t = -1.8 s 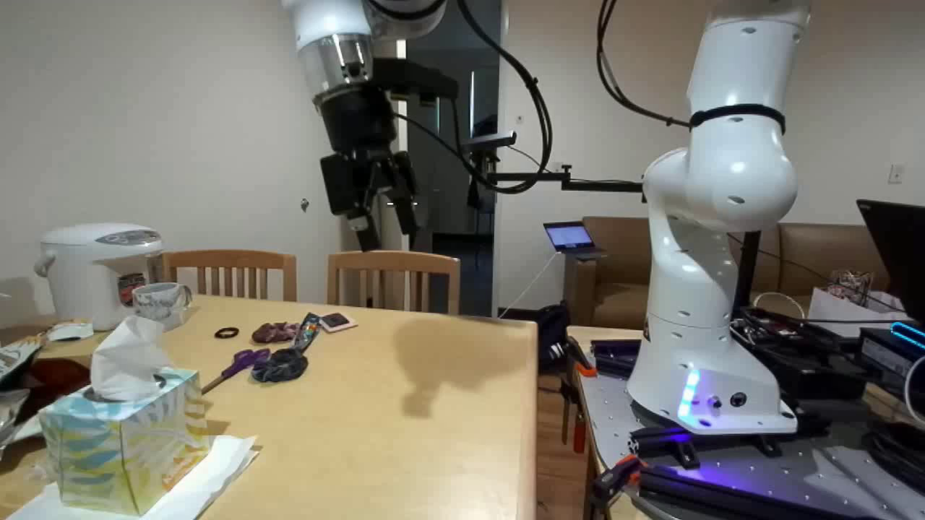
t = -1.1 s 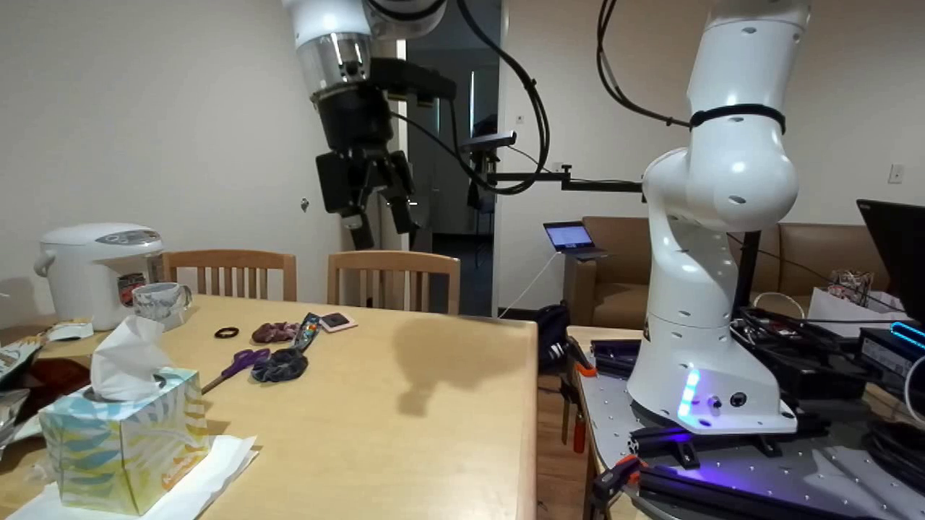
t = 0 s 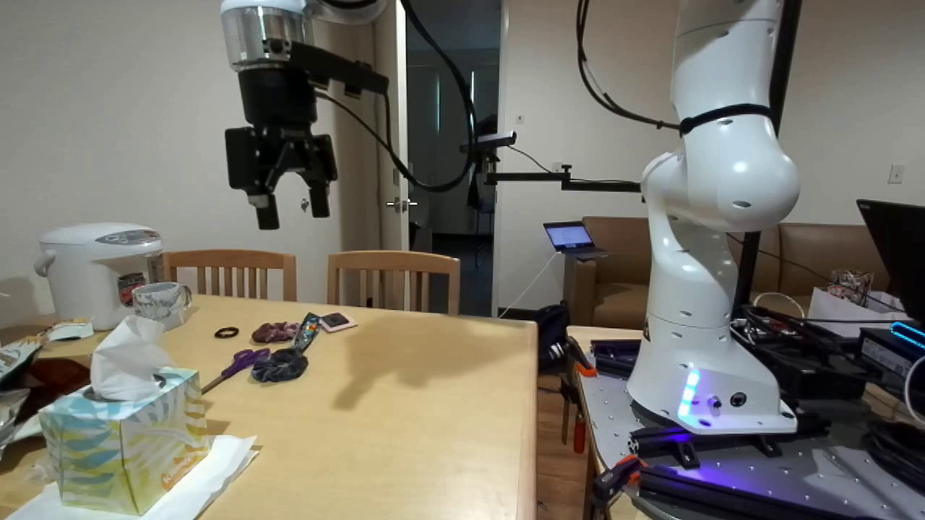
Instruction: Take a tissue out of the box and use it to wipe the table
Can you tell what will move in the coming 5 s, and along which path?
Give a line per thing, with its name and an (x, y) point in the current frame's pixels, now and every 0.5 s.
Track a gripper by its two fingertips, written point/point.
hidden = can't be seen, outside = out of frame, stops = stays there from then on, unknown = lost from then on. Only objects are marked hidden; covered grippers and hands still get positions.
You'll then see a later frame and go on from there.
gripper: (320, 217)/(272, 229) (271, 208)/(220, 219) (231, 222)/(179, 233) (197, 265)/(140, 285) (181, 300)/(124, 326) (168, 302)/(110, 329) (173, 318)/(116, 348) (170, 329)/(134, 349) (148, 334)/(140, 339) (140, 331)/(140, 332) (136, 311)/(135, 311)

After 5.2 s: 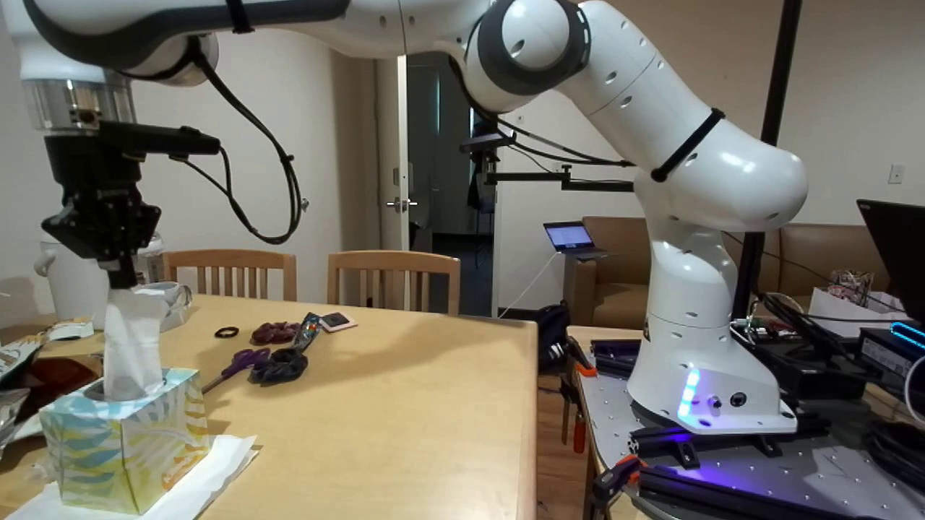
white tissue: (133, 342) (146, 313) (175, 302) (229, 318) (309, 340) (346, 372) (350, 398) (343, 422) (331, 443) stops
gripper: (126, 287)/(126, 287) (137, 222)/(136, 222) (209, 218)/(208, 218) (270, 242)/(269, 242) (334, 275)/(334, 275) (368, 315)/(367, 315) (389, 351)/(389, 351) (403, 345)/(385, 352) (386, 300)/(347, 309) (340, 270)/(294, 278) (332, 293)/(286, 307)

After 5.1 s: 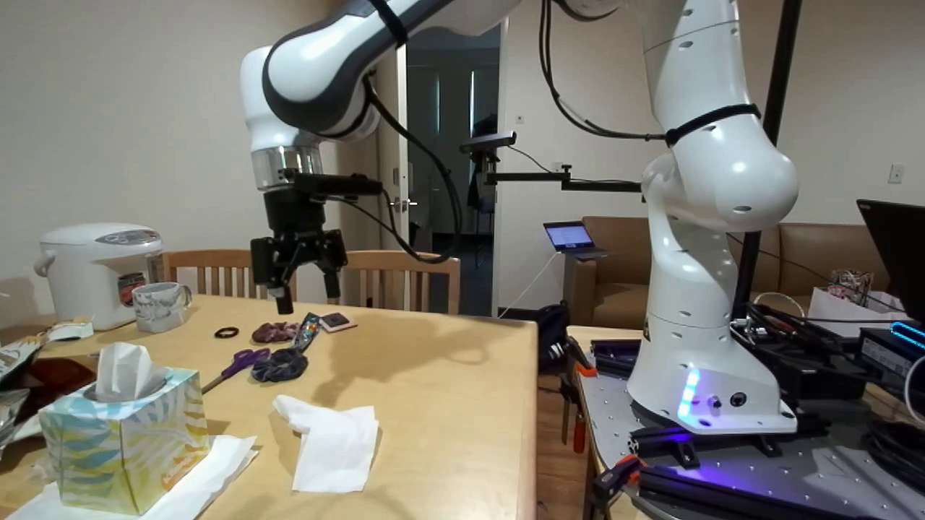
white tissue: (331, 443) (331, 443) (331, 443) (331, 443) (332, 444) (335, 445) (339, 447) (340, 448) (362, 435) (396, 423) (413, 416)
gripper: (333, 298)/(289, 313) (334, 312)/(292, 333) (319, 327)/(275, 348) (322, 355)/(279, 379) (329, 397)/(285, 429) (336, 429)/(304, 457) (331, 449)/(321, 458) (327, 452)/(326, 453) (352, 439)/(352, 439) (388, 423)/(387, 424) (411, 408)/(411, 408)

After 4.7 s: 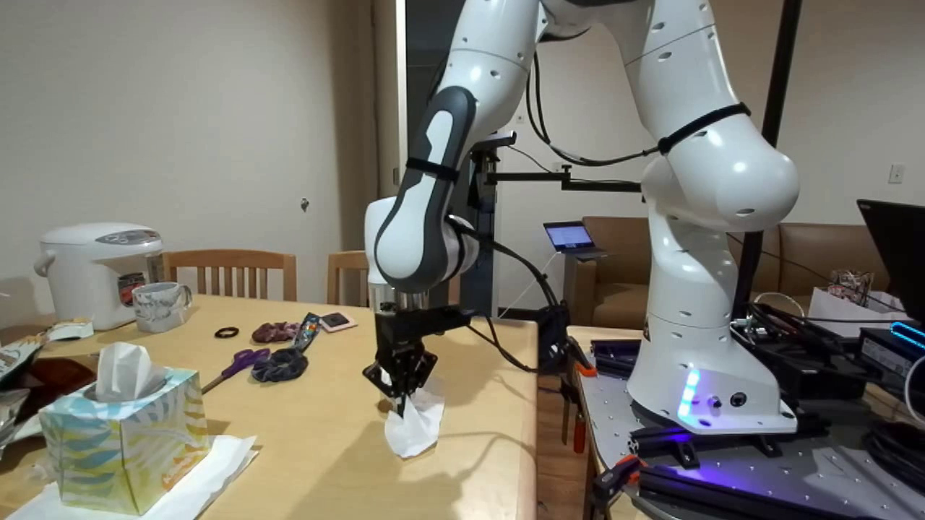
white tissue: (413, 419) (410, 413) (364, 413) (350, 421) (335, 428) (348, 425) (380, 419) (416, 419) (447, 417) (460, 413) (429, 389)
gripper: (405, 416)/(404, 416) (402, 403)/(402, 404) (358, 399)/(358, 399) (324, 406)/(323, 406) (320, 429)/(319, 429) (336, 423)/(336, 423) (373, 416)/(372, 416) (406, 415)/(406, 416) (439, 414)/(439, 414) (452, 408)/(451, 408) (426, 377)/(425, 377)

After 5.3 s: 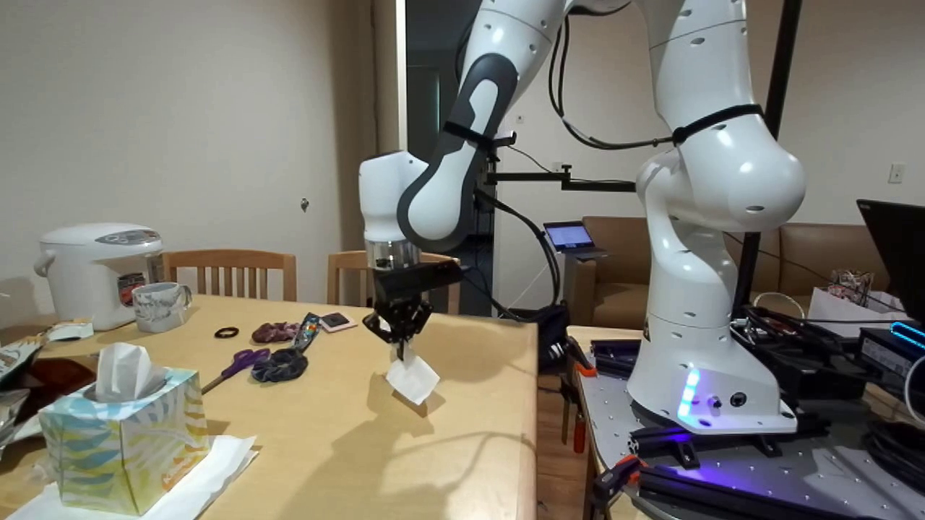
white tissue: (412, 376) (370, 362) (351, 376) (373, 392) (383, 397) (404, 401) (426, 406) (447, 410) stops
gripper: (404, 357)/(404, 357) (363, 343)/(363, 343) (345, 356)/(344, 356) (366, 377)/(366, 377) (376, 395)/(376, 395) (390, 399)/(389, 399) (415, 405)/(415, 405) (440, 408)/(440, 408) (448, 409)/(448, 409) (451, 408)/(443, 409) (464, 404)/(431, 407)

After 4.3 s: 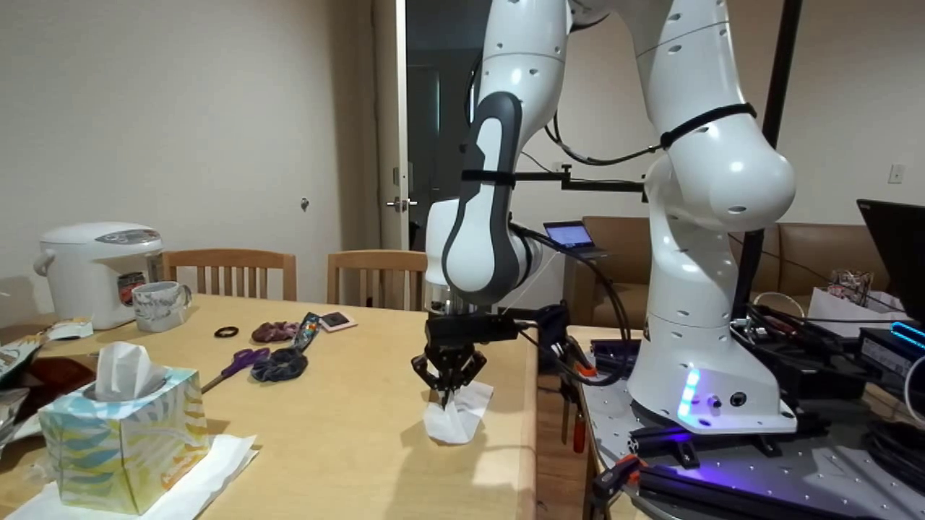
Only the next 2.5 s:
gripper: (448, 408)/(447, 408) (459, 406)/(435, 409) (470, 396)/(423, 400) (460, 387)/(411, 390) (444, 380)/(392, 381) (443, 378)/(389, 385)

